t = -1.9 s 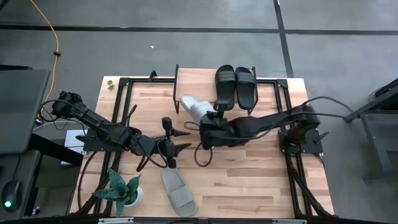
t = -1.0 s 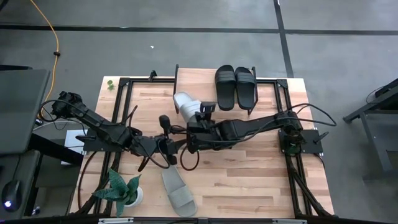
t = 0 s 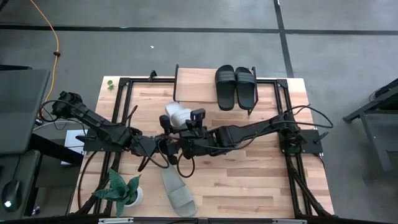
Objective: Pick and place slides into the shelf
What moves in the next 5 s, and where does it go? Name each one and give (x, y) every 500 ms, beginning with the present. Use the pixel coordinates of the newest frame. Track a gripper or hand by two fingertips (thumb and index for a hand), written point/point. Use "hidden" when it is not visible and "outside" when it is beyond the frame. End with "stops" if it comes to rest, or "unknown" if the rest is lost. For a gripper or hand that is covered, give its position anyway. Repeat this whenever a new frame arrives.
robot's right gripper: (187, 121)/(187, 121) (187, 118)/(187, 118) (186, 119)/(186, 119) (186, 120)/(186, 120) (186, 120)/(186, 120) (185, 121)/(185, 121) (186, 121)/(186, 117) (187, 115)/(188, 109) (195, 108)/(197, 100) (207, 118)/(208, 108) (213, 121)/(214, 111)

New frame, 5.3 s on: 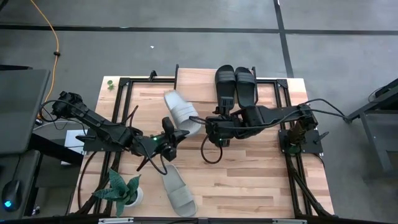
white slide sandal: (182, 113) (190, 106) (193, 97) (196, 89) (201, 84) (203, 84) (204, 81) (206, 79) (204, 77) (205, 76) (208, 78)
human hand: outside outside outside outside outside outside (166, 221)/(161, 215) (170, 218)/(164, 210) (169, 217)/(164, 206) (169, 215)/(164, 205) (173, 215)/(168, 204)
robot's left gripper: (189, 133)/(189, 134) (194, 129)/(194, 129) (198, 116)/(198, 117) (199, 106)/(199, 107) (206, 103)/(206, 104) (206, 101)/(206, 102) (205, 96)/(205, 97) (208, 95)/(207, 96) (205, 90)/(205, 91) (205, 89)/(204, 90) (208, 91)/(208, 92)
robot's right gripper: (213, 123)/(213, 113) (213, 128)/(213, 118) (220, 130)/(219, 120) (220, 132)/(220, 123) stops

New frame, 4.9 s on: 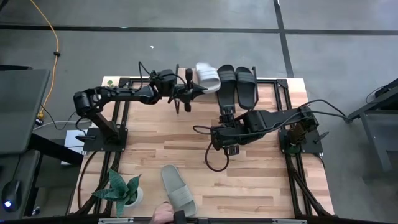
white slide sandal: (208, 78) (208, 78) (206, 81) (207, 84) (208, 88) stops
human hand: (172, 214)/(168, 203) (175, 217)/(169, 208) (176, 222)/(169, 213) (174, 222)/(168, 217) (172, 223)/(167, 222) (172, 223)/(167, 221) (172, 223)/(167, 221) outside outside outside outside
robot's left gripper: (207, 90)/(207, 91) (209, 94)/(209, 95) (208, 100)/(208, 101) (209, 105)/(208, 106) (209, 107)/(208, 108) (210, 108)/(210, 110) (209, 109)/(208, 111) (210, 104)/(208, 111) (208, 104)/(206, 113) (208, 103)/(205, 115) (208, 108)/(205, 120)

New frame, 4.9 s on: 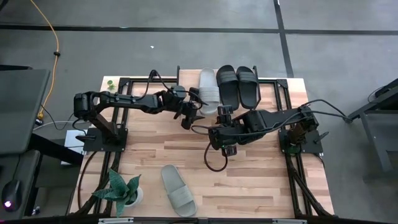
robot's left gripper: (208, 107)/(204, 118) (210, 116)/(207, 127) (200, 118)/(198, 130) (189, 124)/(188, 137) (179, 135)/(179, 146) (178, 135)/(178, 143) stops
robot's right gripper: (217, 134)/(216, 124) (215, 136)/(214, 127) (217, 134)/(216, 125) (213, 133)/(213, 125) (203, 144)/(203, 135) (200, 165)/(198, 156) (197, 173)/(195, 164) (193, 183)/(189, 174) (193, 184)/(188, 176) (191, 185)/(187, 177) (190, 191)/(186, 183)

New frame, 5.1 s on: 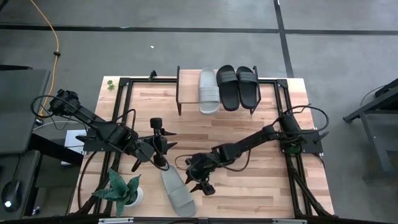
light gray slide sandal: (178, 191) (178, 191) (179, 191) (179, 191) (180, 192) (179, 190) (180, 178) (185, 167) (192, 154) (198, 142) (201, 130)
robot's left gripper: (176, 135)/(177, 142) (176, 135)/(177, 142) (176, 134)/(177, 142) (176, 134)/(177, 142) (176, 134)/(177, 142) (176, 134)/(177, 142) (176, 134)/(177, 142) (176, 134)/(176, 142) (175, 134)/(175, 142) (181, 142)/(180, 148) (180, 147)/(180, 152)
robot's right gripper: (190, 192)/(186, 184) (188, 189)/(184, 182) (185, 195)/(181, 188) (185, 198)/(181, 191) (183, 195)/(182, 195) (181, 192)/(181, 192) (182, 184)/(182, 184) (186, 176)/(186, 176) (193, 166)/(193, 166) (200, 154)/(200, 154) (206, 141)/(206, 141)

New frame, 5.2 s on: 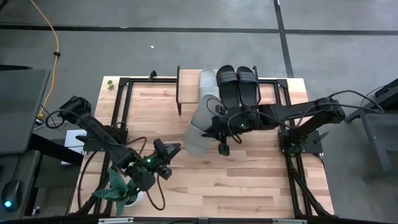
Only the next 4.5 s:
light gray slide sandal: (203, 125) (200, 115) (197, 109) (196, 106) (197, 103) (196, 105) (196, 107) (195, 109) stops
robot's left gripper: (180, 145)/(180, 149) (179, 141)/(179, 143) (179, 140)/(179, 142) (181, 134)/(181, 136) (182, 134)/(182, 136) (184, 131)/(184, 133) (187, 127)/(186, 130) stops
robot's right gripper: (202, 135)/(202, 135) (199, 124)/(199, 124) (196, 117)/(196, 117) (195, 115)/(195, 115) (196, 110)/(196, 110) (195, 112)/(195, 112) (195, 115)/(195, 115) (195, 118)/(195, 118) (195, 119)/(195, 119) (196, 116)/(197, 108)

